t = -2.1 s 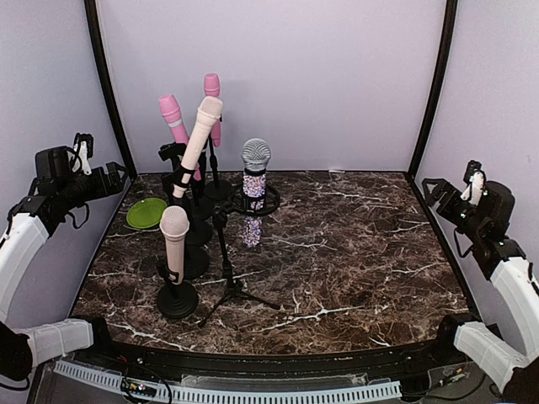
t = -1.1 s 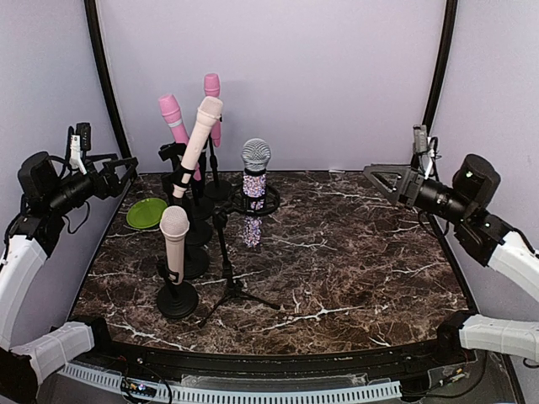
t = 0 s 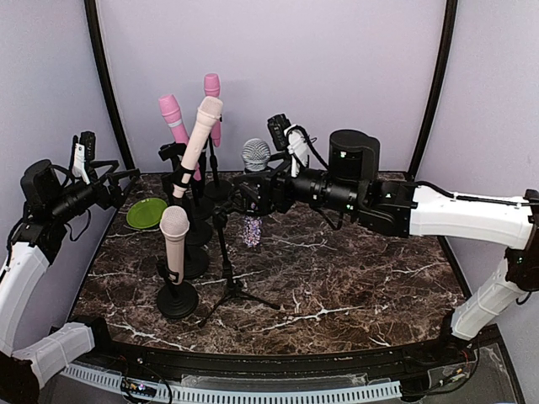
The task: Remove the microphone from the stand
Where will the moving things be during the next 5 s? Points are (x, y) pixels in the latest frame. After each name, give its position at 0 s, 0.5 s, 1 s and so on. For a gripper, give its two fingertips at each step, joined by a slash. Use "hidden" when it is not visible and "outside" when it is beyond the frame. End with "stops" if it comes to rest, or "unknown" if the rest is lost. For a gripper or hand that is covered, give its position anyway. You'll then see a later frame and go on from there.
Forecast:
glittery microphone with silver head: (254, 190) (265, 184) (282, 174) (293, 169) stops
black tripod stand with ring mount: (237, 251) (245, 243) (260, 231) (270, 224) stops
robot's left gripper: (118, 163)/(138, 173) (119, 164)/(139, 173) (150, 126)/(167, 141) (228, 152)/(241, 172) (249, 172)/(261, 194) (253, 175)/(268, 199) (258, 180)/(268, 196) (262, 183)/(269, 194) stops
robot's right gripper: (235, 181)/(256, 164) (246, 169)/(259, 162) (268, 157)/(284, 152) (283, 151)/(298, 145) (284, 152)/(299, 146) (284, 151)/(299, 146) (284, 151)/(299, 146) (281, 153)/(306, 145) (307, 178)/(336, 172) (277, 261)/(299, 253) (267, 254)/(285, 251)

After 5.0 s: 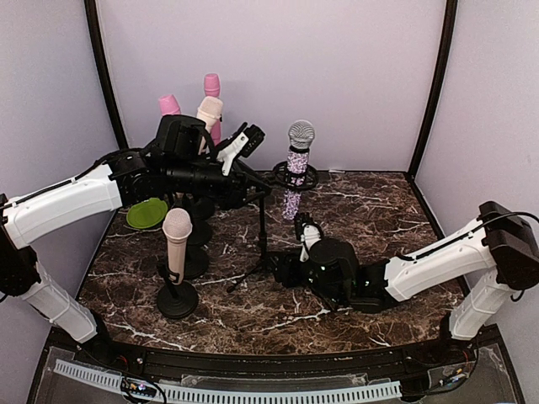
glittery microphone with silver head: (296, 168) (292, 158) (280, 149) stops
black tripod stand with ring mount: (272, 223) (273, 217) (267, 209) stops
robot's left gripper: (262, 181)/(269, 191) (261, 171)/(270, 178) (253, 161)/(265, 167) (253, 160)/(266, 166) (245, 150)/(269, 159) (222, 110)/(247, 121) (130, 121)/(158, 124) (115, 177)/(144, 177) (114, 185)/(143, 189) stops
robot's right gripper: (267, 254)/(285, 251) (279, 243)/(298, 243) (292, 241)/(311, 242) (291, 242)/(311, 243) (291, 242)/(312, 244) (290, 237)/(314, 238) (274, 234)/(302, 232) (259, 230)/(287, 227) (261, 227)/(285, 227) (266, 222)/(283, 223) (254, 223)/(267, 222)

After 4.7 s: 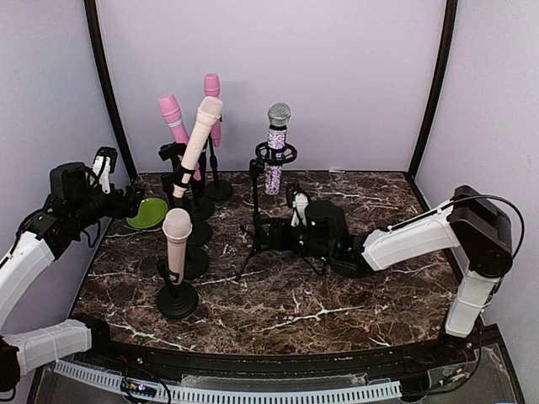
robot's right gripper: (258, 223)/(274, 222) (254, 220)/(263, 220) (254, 221)/(261, 220) (254, 222)/(262, 220) (254, 222)/(262, 219) (253, 223)/(262, 219) (255, 231)/(281, 220) (283, 211)/(304, 215) (263, 222)/(277, 229) (256, 222)/(265, 227) (257, 222)/(263, 225)

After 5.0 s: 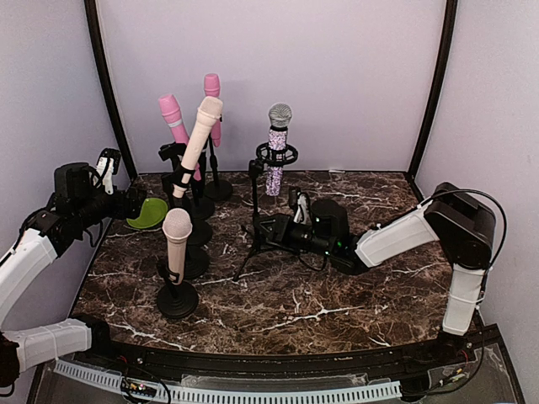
robot's right gripper: (257, 222)/(263, 225) (258, 222)/(262, 224) (259, 222)/(263, 223) (258, 221)/(263, 222) (261, 221)/(268, 220) (260, 222)/(267, 220) (258, 222)/(267, 219) (253, 229)/(281, 218) (266, 212)/(298, 208) (277, 214)/(296, 223) (264, 218)/(279, 226)

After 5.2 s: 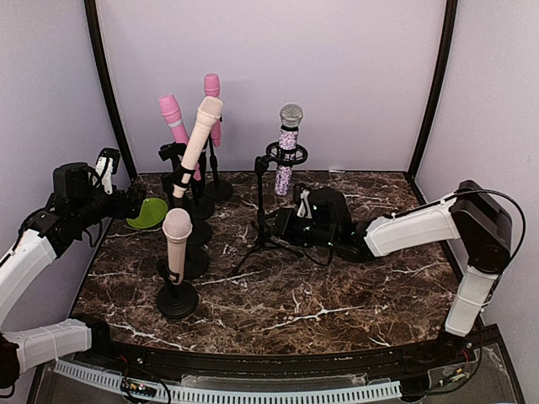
robot's right gripper: (262, 220)/(272, 226) (257, 220)/(268, 226) (258, 218)/(264, 222) (259, 217)/(264, 220) (260, 216)/(267, 217) (266, 215)/(273, 214) (257, 219)/(265, 216) (259, 219)/(266, 216) (253, 235)/(270, 225) (273, 211)/(295, 209) (270, 219)/(282, 225)

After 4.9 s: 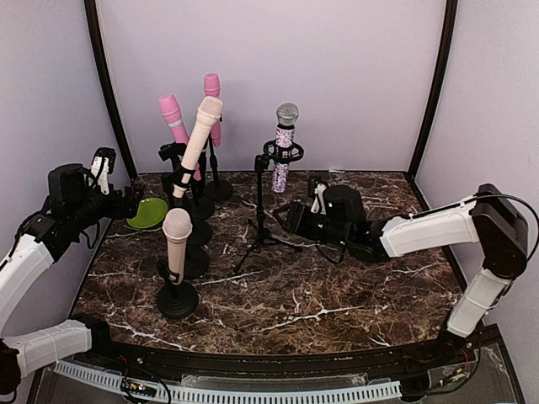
glittery microphone with silver head: (284, 146) (284, 146) (284, 146) (282, 146) (281, 146) (279, 146) (273, 145) stops
robot's right gripper: (275, 213)/(289, 219) (261, 214)/(271, 221) (258, 214)/(265, 219) (259, 214)/(263, 217) (255, 214)/(261, 216) (257, 217)/(264, 217) (253, 218)/(260, 216) (253, 218)/(260, 215) (248, 231)/(270, 220) (274, 174)/(307, 172) (263, 211)/(280, 216)

